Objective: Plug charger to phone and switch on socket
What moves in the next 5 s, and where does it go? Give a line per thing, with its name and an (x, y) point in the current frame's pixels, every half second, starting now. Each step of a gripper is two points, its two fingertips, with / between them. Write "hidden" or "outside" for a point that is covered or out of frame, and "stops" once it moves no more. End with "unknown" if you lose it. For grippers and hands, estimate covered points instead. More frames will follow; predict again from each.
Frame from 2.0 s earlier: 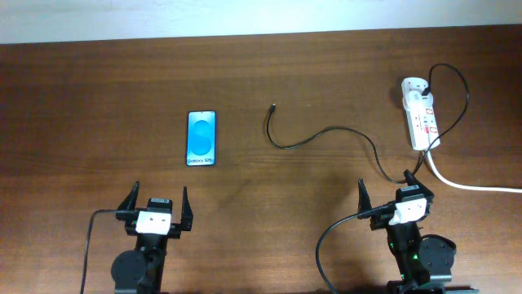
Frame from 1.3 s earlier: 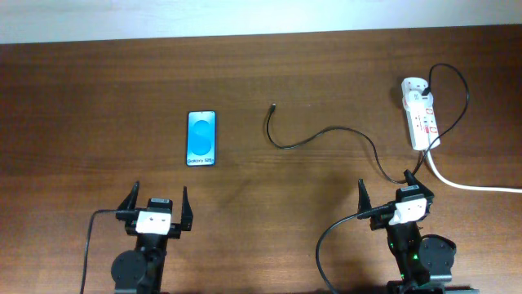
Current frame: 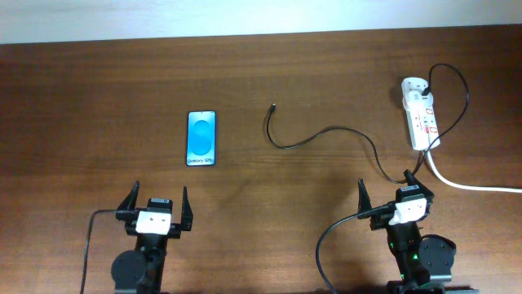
blue-screen smartphone: (201, 138) (201, 138) (201, 138) (201, 138) (201, 138) (201, 138) (201, 138) (201, 138) (201, 138) (205, 137) (225, 117)
robot's left gripper: (139, 184)/(183, 188) (134, 182)/(180, 185) (131, 168)/(179, 174) (159, 119)/(200, 133) (183, 100)/(217, 108) (174, 133)/(209, 126) (182, 136)/(216, 129) (181, 136)/(216, 135) (185, 141)/(217, 138) (189, 140)/(216, 137) (221, 122)/(244, 110)
robot's right gripper: (361, 181)/(404, 172) (361, 181)/(404, 172) (361, 181)/(404, 172) (361, 181)/(404, 172) (361, 181)/(404, 172) (361, 180)/(405, 171) (363, 171)/(407, 159) (357, 130)/(397, 114) (347, 132)/(382, 122) (344, 133)/(378, 125) (345, 120)/(379, 116)

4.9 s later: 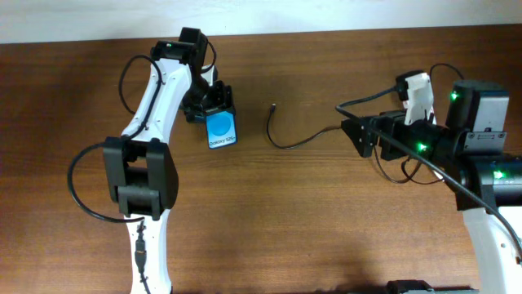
blue-screen smartphone: (219, 119) (248, 110) (263, 110) (254, 122) (258, 129) (264, 130) (265, 128) (268, 125) (272, 122) (294, 118) (292, 94)
robot's left gripper: (210, 121)/(235, 113) (258, 117)/(270, 92) (268, 111)/(274, 78) (251, 139)/(261, 112) (257, 142)/(269, 116) (257, 142)/(269, 116) (257, 142)/(269, 116) (260, 137)/(272, 110) (259, 133)/(272, 105) (243, 132)/(261, 97) (266, 89)/(274, 62)
robot's right gripper: (345, 123)/(378, 116) (342, 113)/(370, 124) (345, 113)/(373, 124) (276, 119)/(297, 125) (260, 128)/(272, 133) (259, 133)/(265, 136) (264, 134)/(264, 134) (270, 130)/(271, 131) (273, 128)/(273, 128) (290, 123)/(290, 123) (306, 73)/(306, 74)

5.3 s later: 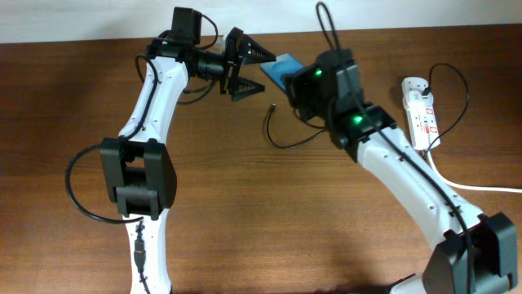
blue-screen smartphone: (290, 79) (281, 86) (276, 84) (277, 81) (281, 76) (247, 80) (213, 85) (201, 87) (202, 88) (202, 88) (211, 86)
black charging cable: (369, 140) (369, 140) (369, 140) (369, 140) (369, 140) (369, 140) (369, 140) (369, 140) (369, 140) (369, 144) (365, 150)
robot's left gripper: (264, 86)/(274, 58) (266, 80)/(271, 61) (267, 73)/(268, 67) (271, 68)/(272, 62) (269, 54)/(269, 54) (249, 53)/(249, 53) (224, 80)/(224, 80) (198, 72)/(198, 72) (199, 73)/(199, 73) (199, 73)/(199, 73) (204, 64)/(204, 64)
robot's right gripper: (285, 78)/(285, 79) (273, 84)/(274, 84) (263, 83)/(263, 84) (268, 79)/(268, 80) (269, 73)/(271, 83) (260, 91)/(264, 93) (295, 97)/(305, 100) (265, 108)/(271, 109) (260, 113)/(267, 115) (269, 122)/(269, 122) (278, 116)/(278, 116)

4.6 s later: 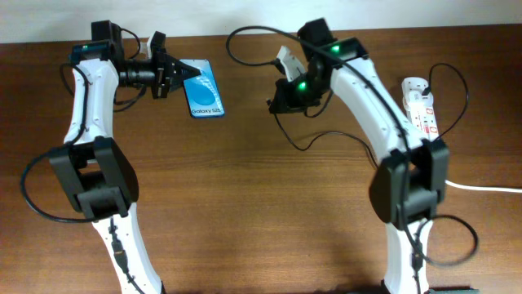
blue-screen smartphone: (202, 88) (213, 86) (222, 84) (222, 84) (224, 85) (225, 85) (225, 84) (228, 84) (228, 83) (227, 84) (233, 111)
black charging cable: (369, 145) (364, 152) (356, 156) (346, 155) (347, 154) (348, 153) (348, 153) (348, 153) (348, 153) (349, 153) (348, 161)
robot's left gripper: (199, 73)/(199, 73) (207, 63)/(207, 63) (221, 65)/(221, 65) (222, 66)/(222, 65) (225, 66)/(225, 66) (224, 65)/(224, 65) (226, 66)/(226, 65) (229, 66)/(229, 66) (230, 65)/(230, 65) (237, 67)/(237, 67) (225, 96)/(225, 96)
robot's right gripper: (272, 112)/(272, 112) (279, 122)/(279, 122) (241, 154)/(241, 154) (223, 143)/(223, 143) (230, 134)/(230, 134) (227, 139)/(227, 139) (232, 135)/(232, 135) (231, 135)/(231, 135) (231, 132)/(231, 132) (239, 135)/(240, 136) (262, 129)/(280, 135)

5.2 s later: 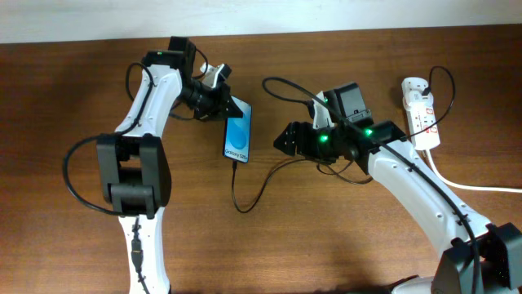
blue-screen smartphone: (237, 129) (236, 142) (232, 145) (227, 145) stops
robot's left gripper: (241, 114)/(241, 114) (237, 129)/(239, 128) (211, 133)/(232, 127) (174, 129)/(208, 124) (139, 69)/(182, 62) stops
robot's right gripper: (276, 143)/(298, 150) (279, 147)/(302, 153) (278, 148)/(303, 154) (277, 146)/(303, 152) (276, 143)/(302, 148) (385, 102)/(416, 119) (494, 91)/(515, 121) (437, 108)/(465, 130) (430, 110)/(456, 131) (427, 112)/(452, 134) (432, 111)/(456, 134)

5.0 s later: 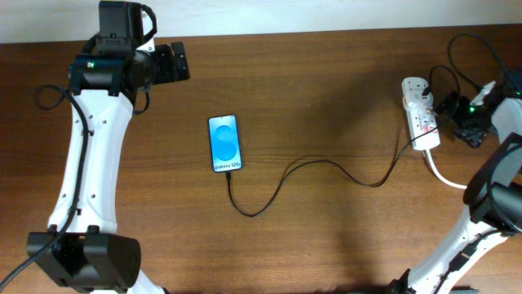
robot's left gripper: (139, 69)/(182, 62) (139, 69)/(182, 62) (139, 69)/(182, 62) (139, 69)/(182, 62) (139, 69)/(182, 62) (139, 69)/(182, 62) (138, 69)/(181, 62) (138, 69)/(181, 62) (138, 69)/(181, 62) (87, 70)/(142, 62) (104, 173)/(152, 163)
robot's right gripper: (432, 111)/(456, 134) (429, 111)/(455, 133) (475, 106)/(499, 134) (403, 59)/(445, 70) (359, 84)/(403, 86) (382, 69)/(437, 59) (371, 151)/(421, 137) (355, 183)/(398, 171) stops

